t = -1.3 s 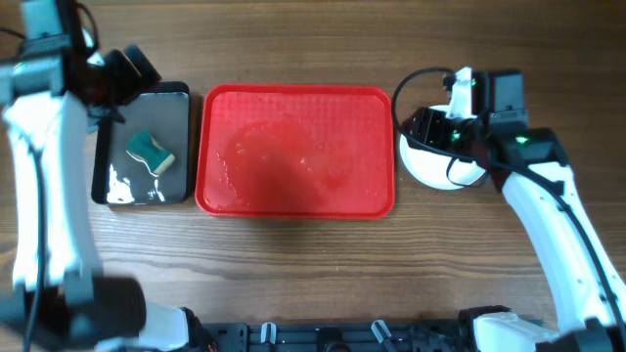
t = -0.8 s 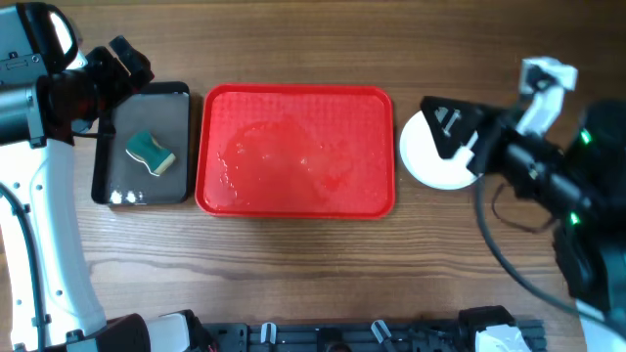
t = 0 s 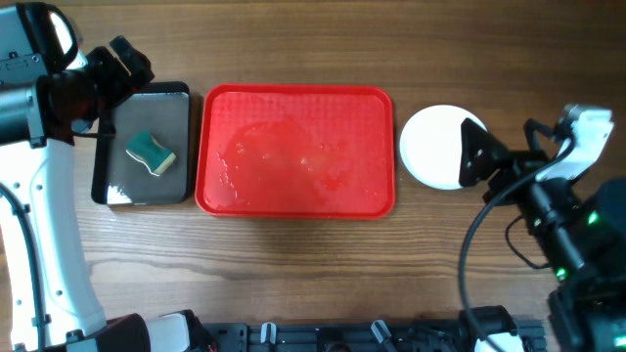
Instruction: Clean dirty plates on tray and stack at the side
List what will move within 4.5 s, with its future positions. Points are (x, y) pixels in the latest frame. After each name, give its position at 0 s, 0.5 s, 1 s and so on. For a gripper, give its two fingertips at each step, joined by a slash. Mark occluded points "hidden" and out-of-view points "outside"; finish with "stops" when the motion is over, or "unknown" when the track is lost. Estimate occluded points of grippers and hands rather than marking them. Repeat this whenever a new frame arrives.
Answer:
robot's left gripper: (101, 99)/(146, 64) (102, 99)/(147, 64) (102, 99)/(147, 64) (102, 99)/(147, 64) (102, 99)/(147, 64) (102, 97)/(154, 65) (131, 142)/(182, 122) (135, 180)/(181, 164) (141, 186)/(189, 174) (149, 191)/(196, 179)
robot's right gripper: (463, 121)/(524, 119) (451, 161)/(509, 152) (439, 174)/(493, 165) (430, 183)/(480, 176) stops

